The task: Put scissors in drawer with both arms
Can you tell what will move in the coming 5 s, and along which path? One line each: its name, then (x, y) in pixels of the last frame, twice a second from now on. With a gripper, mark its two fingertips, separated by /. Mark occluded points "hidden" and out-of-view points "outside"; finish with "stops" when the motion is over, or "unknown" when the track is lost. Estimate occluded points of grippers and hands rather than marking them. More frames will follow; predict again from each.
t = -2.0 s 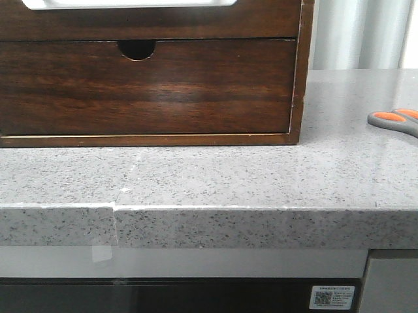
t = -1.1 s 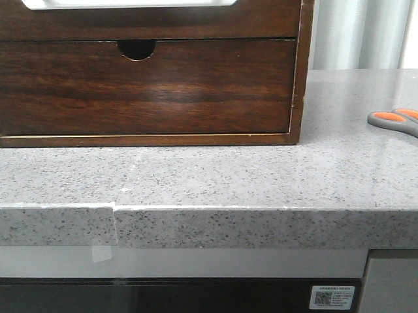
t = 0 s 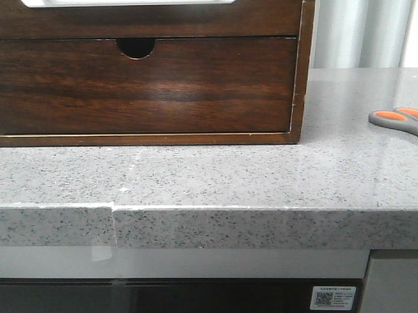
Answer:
left gripper: outside outside outside outside outside outside outside (13, 52)/(23, 1) (37, 18)/(40, 0) (74, 22)/(72, 0) (83, 12)/(81, 0)

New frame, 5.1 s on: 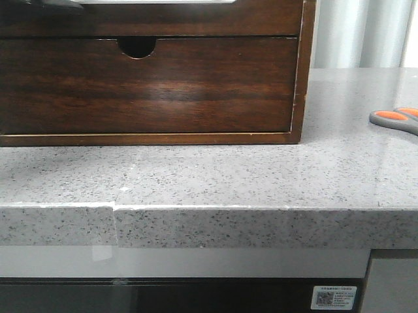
wooden drawer with white handle: (140, 16) (142, 16) (144, 16) (154, 18) (165, 22) (165, 22) (169, 29) (171, 34) (172, 33) (172, 33) (168, 33)
right gripper: outside outside outside outside outside outside outside outside (411, 122)/(417, 114) (402, 140)/(417, 129) (412, 137)/(417, 129)

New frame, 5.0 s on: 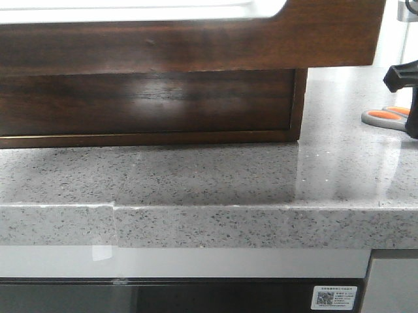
grey and orange scissors: (398, 121) (405, 123) (407, 125) (410, 128) (411, 129) (413, 130) hidden hidden hidden hidden hidden

